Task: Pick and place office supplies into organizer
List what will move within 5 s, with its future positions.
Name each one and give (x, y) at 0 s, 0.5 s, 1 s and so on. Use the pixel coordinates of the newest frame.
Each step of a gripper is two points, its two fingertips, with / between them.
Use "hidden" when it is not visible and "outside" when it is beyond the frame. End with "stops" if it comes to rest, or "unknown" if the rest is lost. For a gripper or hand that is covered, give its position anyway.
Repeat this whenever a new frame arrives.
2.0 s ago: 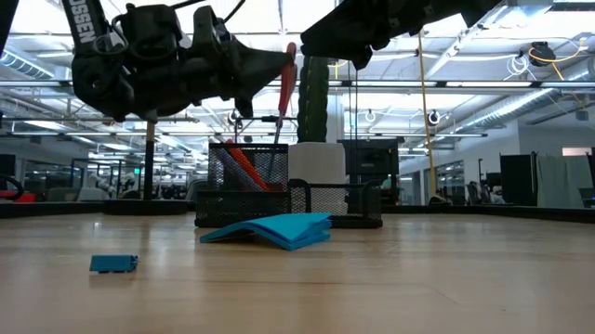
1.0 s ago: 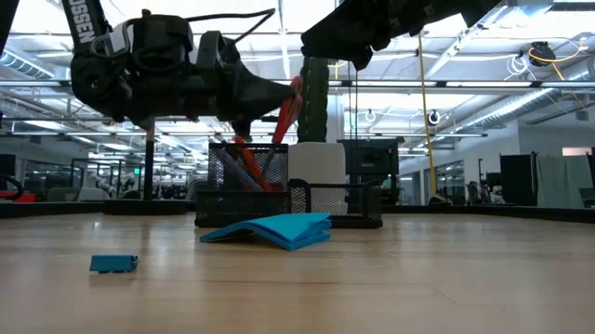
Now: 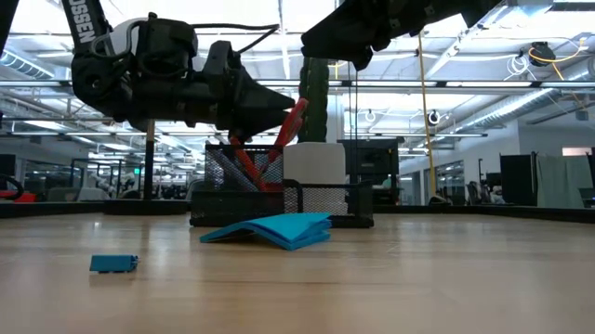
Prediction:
robot's left gripper: (293, 114)/(293, 103) (292, 114)/(293, 99) (286, 93)/(285, 77) (260, 58)/(253, 40) (228, 50)/(213, 30) (199, 51)/(177, 34) (110, 47)/(56, 25) (33, 131)/outside outside outside outside

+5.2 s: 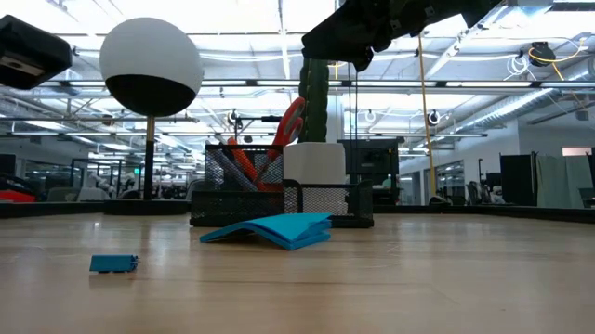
blue binder clip: hidden hidden hidden hidden hidden hidden (174, 188) (213, 156) (244, 149) (245, 155) hidden
robot's left gripper: outside outside outside outside outside (102, 193)/(86, 199) (172, 180)/(163, 185) (208, 151)/(202, 156) (238, 144)/(234, 149) (239, 153)/(235, 157) (242, 150)/(234, 160)

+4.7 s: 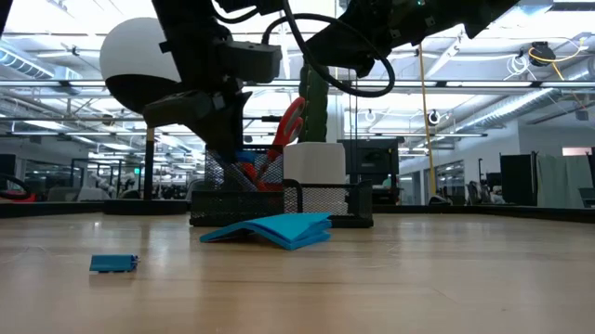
robot's left gripper: (240, 152)/(235, 159) (241, 150)/(233, 161) (234, 145)/(221, 157) (228, 144)/(194, 155) (194, 144)/(145, 153) (189, 131)/(129, 140) (157, 211)/(87, 221) (174, 209)/(106, 218) (168, 220)/(94, 229) (155, 278)/(79, 286) (126, 285)/(110, 287)

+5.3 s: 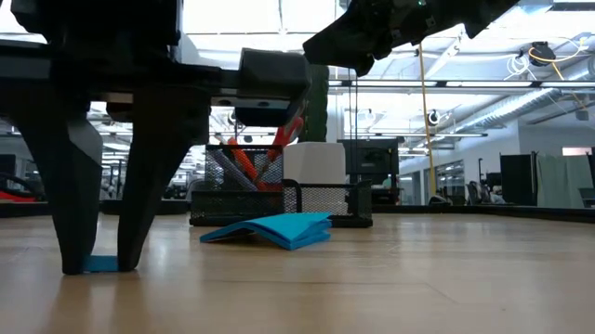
blue binder clip: (102, 263) (180, 235) (215, 208) (244, 186) (250, 182) (255, 179) (256, 181) (257, 182) hidden hidden hidden
robot's left gripper: (134, 284)/(107, 288) (180, 246)/(158, 251) (225, 202)/(210, 207) (250, 182)/(239, 187) (257, 173)/(247, 177) (261, 172)/(252, 176) (262, 175)/(254, 178) (262, 175)/(254, 179) (265, 173)/(250, 180) (266, 171)/(246, 181) (256, 157)/(241, 169)

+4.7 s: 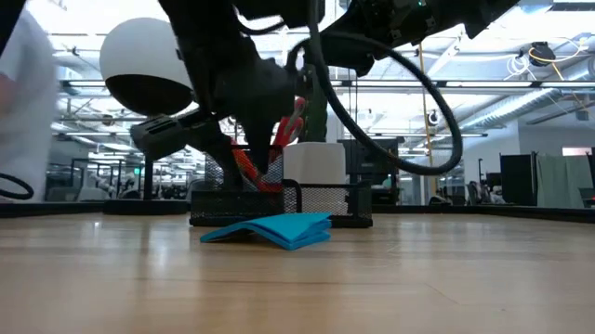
blue sticky note pad: (271, 230) (271, 230) (271, 230) (271, 230) (271, 230) (271, 230) (273, 230) (274, 230) (277, 224) (282, 222) (283, 229)
robot's left gripper: (262, 169)/(243, 180) (248, 154)/(233, 168) (259, 146)/(244, 163) (269, 146)/(252, 163) (248, 189)/(232, 208) (256, 186)/(243, 205) (247, 217)/(236, 235) (257, 216)/(246, 234) stops
robot's right gripper: (305, 48)/(306, 57) (306, 49)/(306, 58) (325, 88)/(326, 96) (338, 122)/(336, 131) (347, 153)/(339, 158) (340, 206)/(331, 194) (341, 212)/(331, 199) (332, 220)/(322, 205) (318, 216)/(308, 201) (322, 217)/(313, 201) (346, 196)/(335, 182)

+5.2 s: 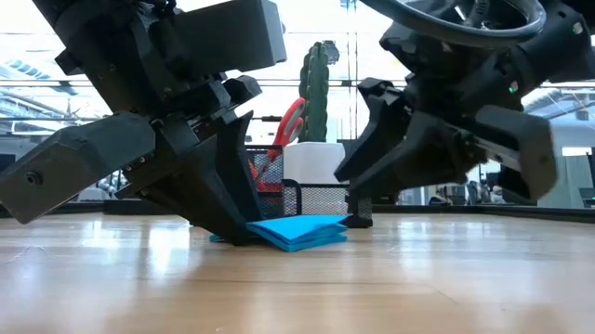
blue sticky note pad: (283, 232) (283, 232) (283, 232) (276, 233) (271, 232) (298, 226) (294, 185) (308, 140) (313, 129) (329, 157) (327, 161)
robot's left gripper: (258, 217)/(248, 235) (259, 217)/(249, 235) (260, 216)/(250, 234) (262, 216)/(252, 234) (263, 215)/(253, 233) (241, 206)/(231, 224) (233, 160)/(226, 176) (223, 102)/(219, 114) (225, 10)/(227, 16) stops
robot's right gripper: (352, 187)/(341, 174) (358, 203)/(343, 189) (340, 220)/(327, 203) (323, 242)/(313, 223) (313, 235)/(312, 234) (327, 215)/(327, 215) (325, 169)/(325, 169) (335, 127)/(335, 127) (335, 115)/(335, 115) (344, 142)/(344, 142) (344, 146)/(344, 146)

